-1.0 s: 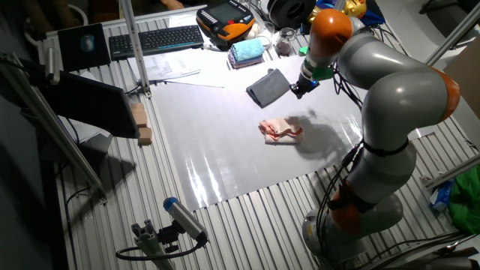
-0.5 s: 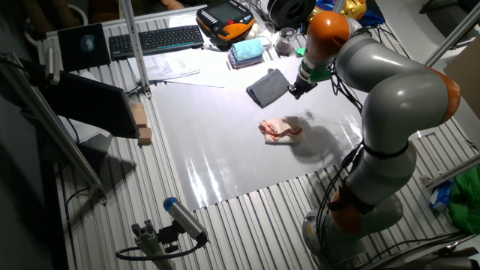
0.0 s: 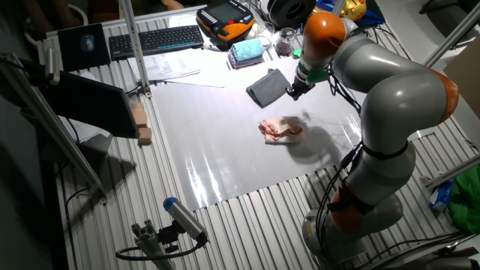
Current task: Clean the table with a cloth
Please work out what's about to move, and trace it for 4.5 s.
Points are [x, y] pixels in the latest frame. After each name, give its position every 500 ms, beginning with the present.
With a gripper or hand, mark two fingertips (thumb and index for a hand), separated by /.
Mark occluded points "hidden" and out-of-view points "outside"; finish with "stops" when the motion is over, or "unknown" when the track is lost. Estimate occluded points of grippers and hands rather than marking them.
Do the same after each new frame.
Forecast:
human hand: [169, 9]/[179, 9] [169, 9]/[179, 9] [169, 9]/[179, 9] [169, 9]/[179, 9] [169, 9]/[179, 9] [169, 9]/[179, 9] [164, 6]/[172, 7] [165, 16]/[172, 18] [168, 32]/[175, 35] [168, 32]/[175, 35]
gripper: [293, 99]/[293, 99] [293, 99]/[293, 99] [294, 99]/[294, 99] [287, 99]/[287, 99] [282, 100]/[282, 100] stops

